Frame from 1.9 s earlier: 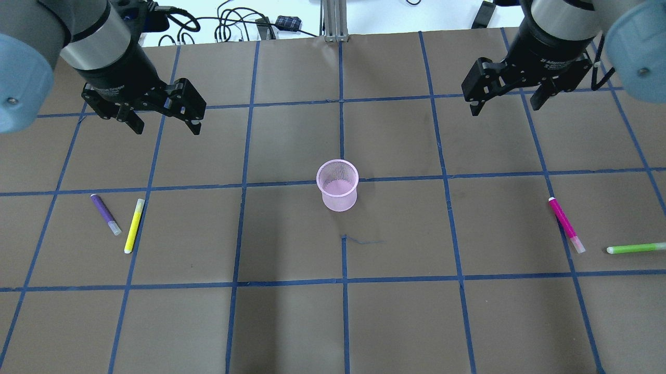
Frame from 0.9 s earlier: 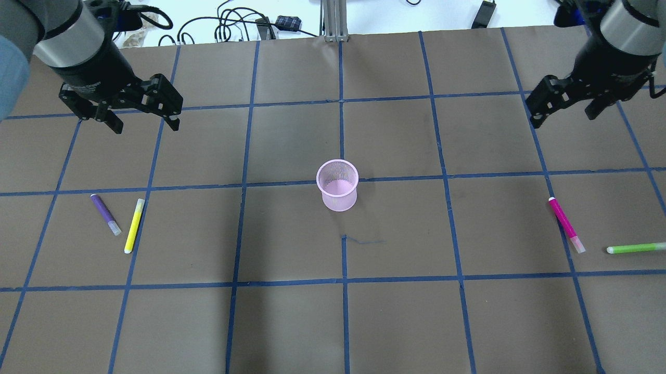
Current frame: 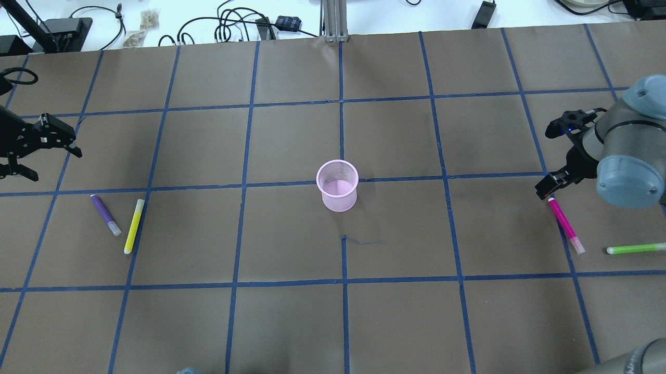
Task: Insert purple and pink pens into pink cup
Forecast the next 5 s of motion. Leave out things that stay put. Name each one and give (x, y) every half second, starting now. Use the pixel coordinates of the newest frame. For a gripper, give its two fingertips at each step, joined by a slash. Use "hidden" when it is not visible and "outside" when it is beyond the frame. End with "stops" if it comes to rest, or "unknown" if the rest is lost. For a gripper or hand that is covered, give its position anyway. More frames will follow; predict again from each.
purple pen: (105, 214) (105, 214) (105, 214) (105, 214) (105, 214) (105, 213) (96, 196) (102, 167) (130, 142) (145, 135) (148, 133)
pink pen: (566, 224) (566, 224) (566, 224) (570, 224) (570, 212) (539, 183) (454, 147) (384, 124) (357, 131) (350, 145) (345, 151)
robot's left gripper: (41, 175)/(81, 154) (41, 190)/(79, 170) (57, 199)/(91, 178) (75, 203)/(106, 182) (89, 204)/(108, 191) (94, 202)/(105, 195) (88, 187)/(94, 184) (82, 148)/(89, 144) (119, 124)/(127, 120) (135, 120)/(142, 117) (137, 117)/(144, 114)
robot's right gripper: (541, 193)/(573, 179) (541, 204)/(570, 192) (544, 210)/(568, 200) (551, 210)/(562, 205) (560, 203)/(566, 200) (530, 167)/(536, 165) (442, 128)/(449, 126) (371, 100)/(378, 97) (350, 109)/(358, 106) (343, 129)/(351, 126) (336, 126)/(344, 123)

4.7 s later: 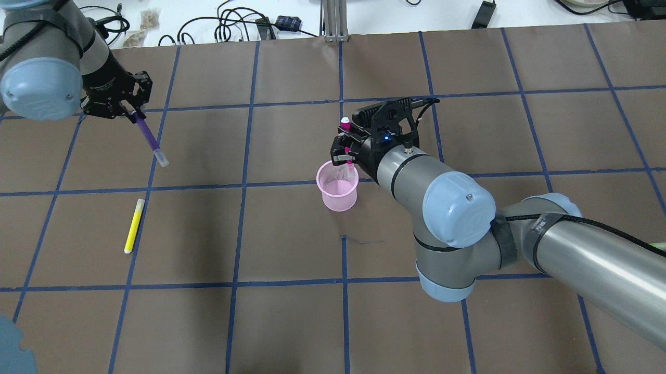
purple pen: (147, 134) (149, 132) (152, 129) (156, 126) (162, 121) (216, 111) (274, 123) (306, 146) hidden hidden hidden
pink pen: (348, 149) (344, 153) (340, 157) (337, 165) (338, 180) (338, 181) (338, 181) (338, 181) (338, 181) (338, 181) hidden
robot's left gripper: (136, 120)/(143, 116) (138, 116)/(145, 113) (142, 115)/(149, 111) (145, 112)/(152, 108) (152, 106)/(159, 102) (201, 93)/(207, 89) (257, 103)/(263, 99) (287, 128)/(293, 124) (294, 140)/(300, 134) (302, 149)/(307, 144) (305, 154)/(310, 148)
robot's right gripper: (342, 129)/(349, 126) (334, 126)/(341, 124) (332, 133)/(339, 130) (331, 140)/(338, 138) (322, 142)/(350, 133) (338, 114)/(378, 107) (389, 97)/(433, 96) (426, 72)/(477, 73) (445, 80)/(500, 78) (454, 118)/(507, 113) (455, 110)/(508, 105)

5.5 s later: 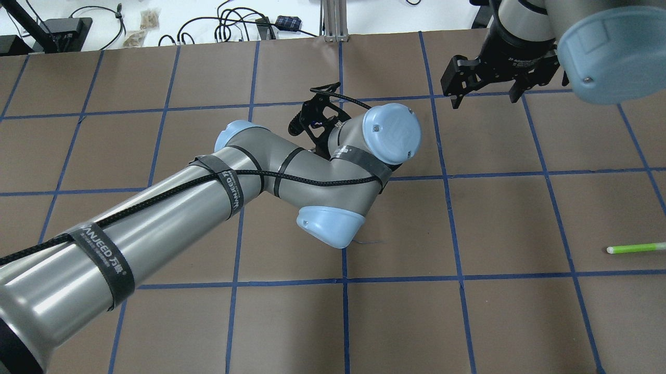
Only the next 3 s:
robot's left gripper: (308, 158)/(313, 153) (312, 165)/(323, 152) (298, 155)/(329, 129) (263, 128)/(303, 115) (202, 119)/(248, 112) (151, 131)/(199, 133) (133, 147)/(183, 147)
robot's right gripper: (456, 104)/(509, 99) (457, 104)/(510, 99) (457, 104)/(510, 99) (457, 104)/(510, 99) (456, 99)/(510, 95) (465, 89)/(520, 85) (466, 93)/(521, 89)

